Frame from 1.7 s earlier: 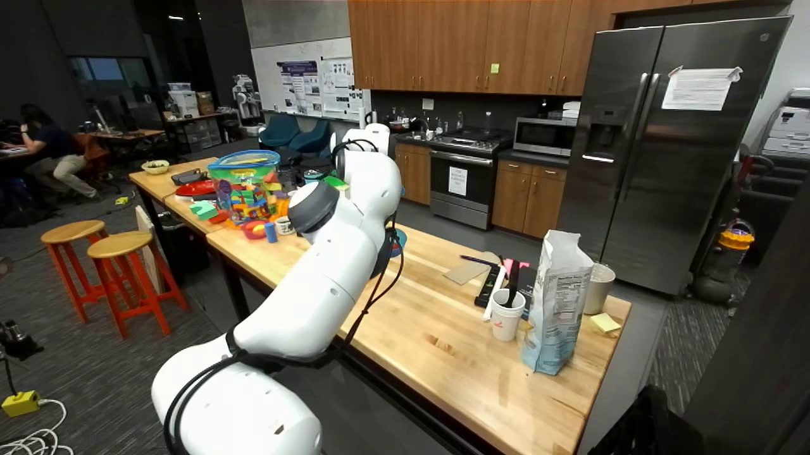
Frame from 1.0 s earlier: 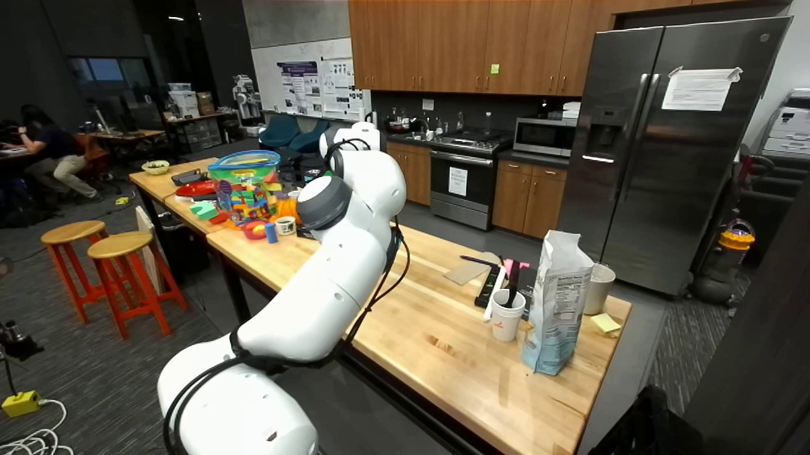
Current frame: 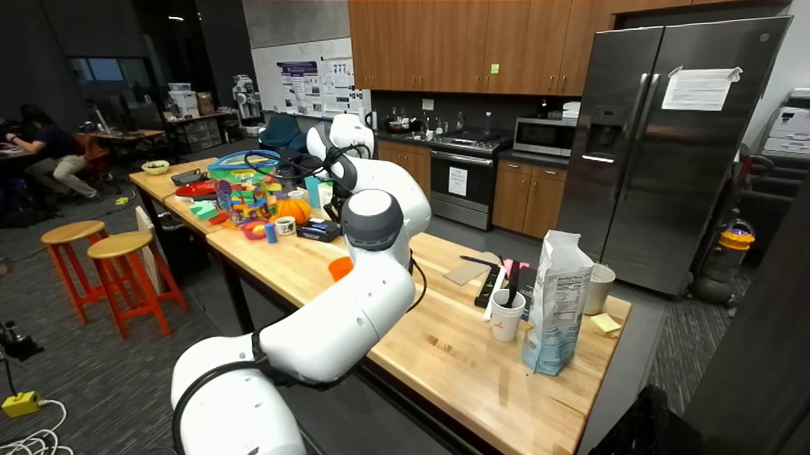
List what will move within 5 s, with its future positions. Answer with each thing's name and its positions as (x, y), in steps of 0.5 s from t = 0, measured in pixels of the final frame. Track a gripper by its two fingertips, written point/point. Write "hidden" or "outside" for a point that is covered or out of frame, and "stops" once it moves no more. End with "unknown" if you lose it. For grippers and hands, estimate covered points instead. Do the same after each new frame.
blue plastic bowl: hidden hidden (328, 238) (323, 231) (322, 227) (321, 225) (319, 225) (326, 234) (339, 249) (351, 264) (354, 269)
red toy strawberry: hidden hidden (329, 245) (323, 239) (322, 234) (319, 234) (317, 233) (325, 241) (339, 256) (353, 271) (357, 276)
gripper: (343, 236)/(345, 236) (332, 240)/(334, 240) (318, 237)/(319, 238) (301, 221)/(303, 221) (310, 217)/(311, 218) (306, 212)/(307, 213) (308, 213)/(309, 214) (307, 205)/(308, 206) (303, 206)/(304, 208) (340, 257)/(341, 258) (345, 258)/(346, 259)

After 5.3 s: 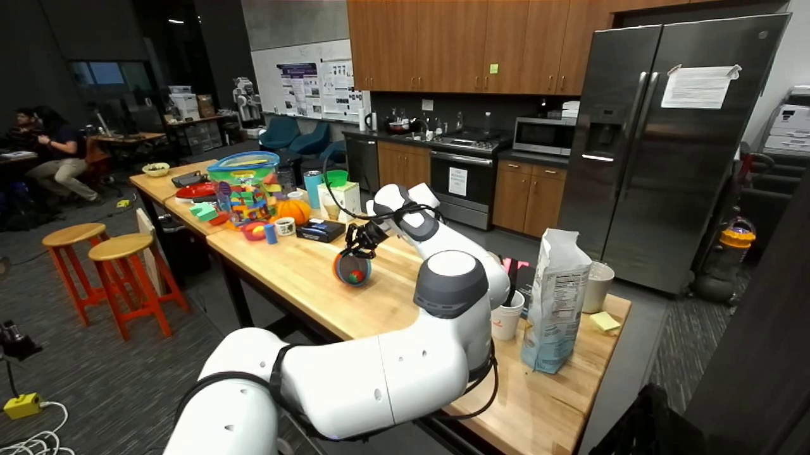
blue plastic bowl: (353, 268) (349, 254) (345, 240) (321, 214) (291, 191) (295, 199) (297, 204) (297, 209) (307, 218) (317, 231) (323, 239)
red toy strawberry: (356, 276) (351, 261) (347, 246) (327, 228) (308, 227) (285, 286) hidden hidden hidden hidden hidden
gripper: (341, 255)/(342, 257) (335, 246)/(336, 247) (337, 230)/(338, 231) (306, 195)/(307, 196) (279, 173)/(280, 175) (288, 189)/(288, 190) (288, 189)/(289, 191) (286, 192)/(286, 194) (299, 202)/(300, 203) (309, 217)/(309, 218) (319, 237)/(319, 238)

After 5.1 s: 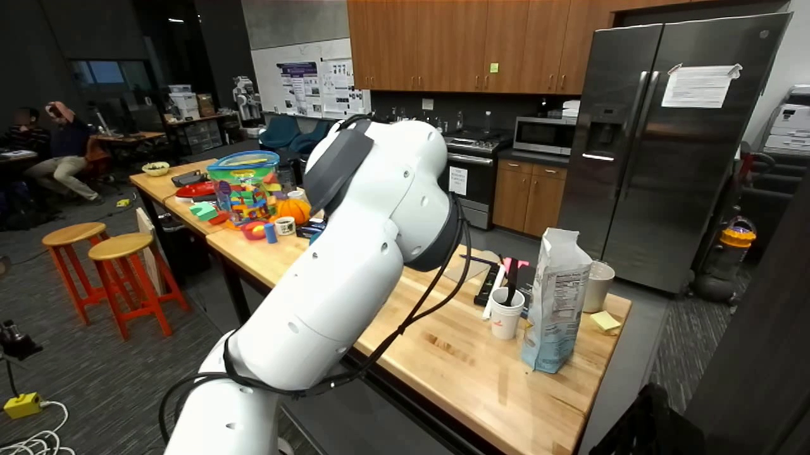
blue plastic bowl: (324, 240) (352, 251) (363, 254) (372, 257) (377, 265) (378, 274) (377, 277) (377, 277) (380, 278) stops
gripper: (323, 241)/(323, 242) (343, 247)/(343, 247) (356, 250)/(356, 250) (366, 254)/(367, 254) (371, 261)/(372, 261) (371, 268)/(372, 268) (370, 270)/(370, 270) (370, 270)/(370, 271) (369, 270)/(370, 271) (366, 267)/(372, 274) (367, 246)/(377, 257)

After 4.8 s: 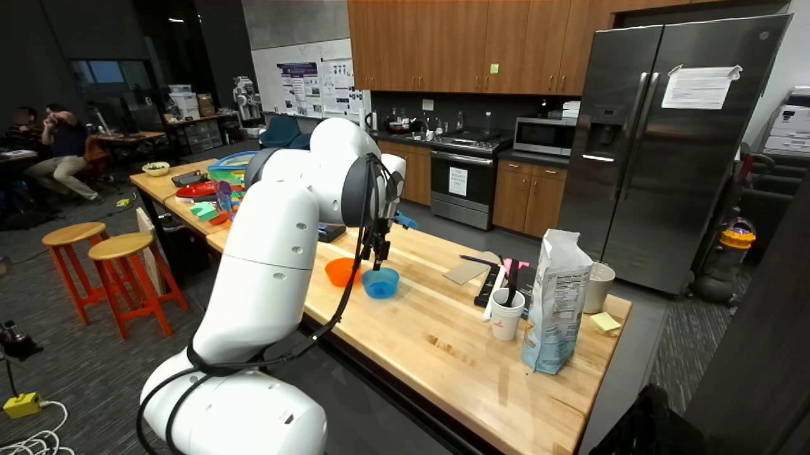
gripper: (366, 260)/(375, 270) (362, 222)/(374, 233) (344, 198)/(356, 209) (321, 183)/(334, 196) (301, 186)/(309, 195) (291, 190)/(292, 191) (273, 192)/(273, 192) (270, 195)/(270, 195) (253, 190)/(253, 190) (236, 206)/(236, 206) (235, 231)/(235, 231)

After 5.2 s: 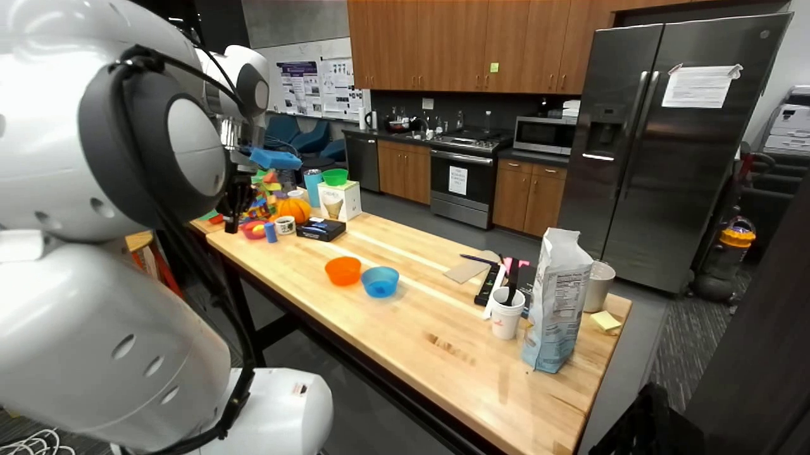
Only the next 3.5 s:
gripper: (234, 235)/(233, 235) (283, 223)/(283, 223) (294, 215)/(291, 216) stops

